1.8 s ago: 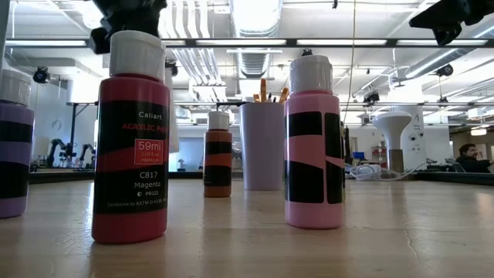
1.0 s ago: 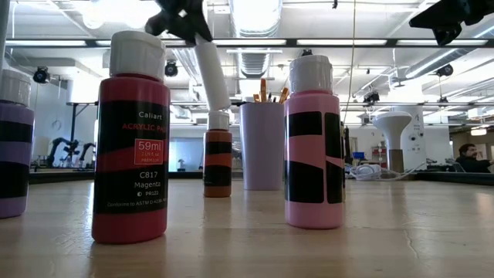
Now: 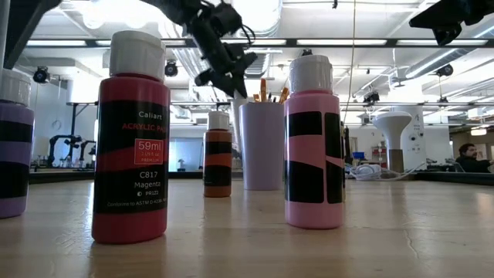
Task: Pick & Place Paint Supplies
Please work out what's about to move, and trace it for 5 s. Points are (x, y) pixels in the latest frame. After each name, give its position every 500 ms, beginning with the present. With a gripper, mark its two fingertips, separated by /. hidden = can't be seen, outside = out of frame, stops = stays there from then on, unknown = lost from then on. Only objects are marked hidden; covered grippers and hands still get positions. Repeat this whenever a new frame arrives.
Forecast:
robot's left gripper: (240, 97)/(247, 95) (248, 112)/(254, 110) (252, 125)/(258, 123) (255, 122)/(263, 120) (252, 94)/(262, 90) (250, 50)/(258, 43) (218, 29)/(226, 19) (150, 40)/(161, 28) (110, 49)/(122, 36) (99, 26)/(109, 8) outside

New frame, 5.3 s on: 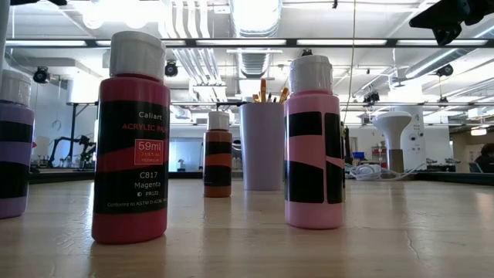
robot's left gripper: (60, 2)/outside (50, 6)/outside outside (30, 38)/(36, 21) (134, 64)/(134, 56) (190, 83)/(192, 78) (211, 98)/(213, 93) (215, 99)/(216, 91) (218, 119)/(219, 110) (223, 124)/(224, 116) (232, 132)/(233, 124)

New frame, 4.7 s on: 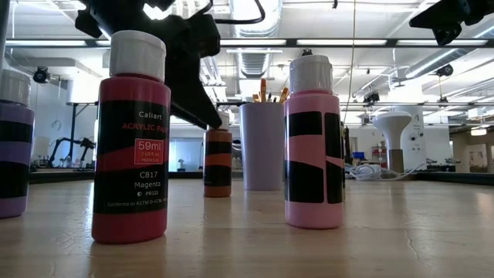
orange paint bottle: (218, 155) (221, 155) (222, 155) (221, 145) (219, 112) (220, 90) (226, 102) (236, 129) (238, 139) (240, 150) (242, 158)
robot's left gripper: (227, 132)/(228, 125) (232, 132)/(233, 124) (232, 131)/(233, 125) (234, 128)/(234, 123) (223, 86)/(226, 80) (219, 70)/(226, 68) (224, 91)/(231, 88) (234, 122)/(240, 121) (236, 141)/(242, 140) (238, 144)/(244, 143) (241, 147)/(248, 146)

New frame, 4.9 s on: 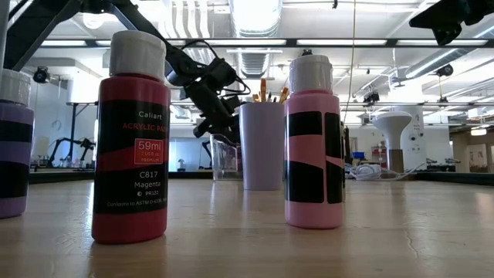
robot's left gripper: (241, 147)/(247, 146) (241, 146)/(250, 144) (236, 106)/(245, 103) (240, 53)/(246, 44) (239, 21)/(239, 4) (269, 57)/(270, 39) (243, 55)/(235, 29) outside outside (174, 29)/outside (176, 61)/outside

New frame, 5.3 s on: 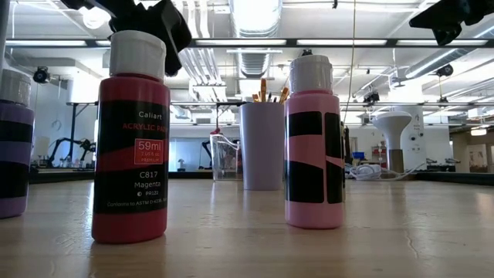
magenta paint bottle: (133, 141) (133, 141) (133, 141) (145, 131) (157, 122) (170, 112) (193, 104) (221, 93) (225, 116) (226, 137) (228, 147)
gray paint tube: (2, 85) (2, 85) (2, 85) (2, 85) (2, 85) (2, 85) (2, 85) (2, 85) (2, 85) (2, 85) (6, 96)
robot's left gripper: (180, 61)/outside (175, 95)/(117, 32) (174, 88)/(127, 35) (171, 75)/(141, 44) (183, 63)/(156, 32) (195, 74)/(184, 61) (203, 84)/(205, 82) (222, 76)/(228, 75) (225, 100)/(231, 98) (225, 122)/(232, 121) (227, 142)/(234, 141)

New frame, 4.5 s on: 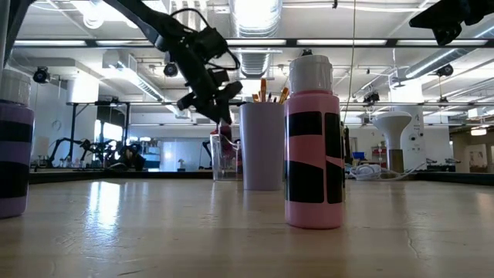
magenta paint bottle: (226, 137) (228, 147) (229, 156) (229, 158) stops
gray paint tube: (2, 85) (6, 96) (10, 107) stops
robot's left gripper: (225, 122)/(232, 121) (227, 142)/(234, 141) (228, 144)/(235, 143) (228, 144)/(237, 142) (230, 121)/(238, 118) (213, 75)/(221, 70) outside outside outside outside outside

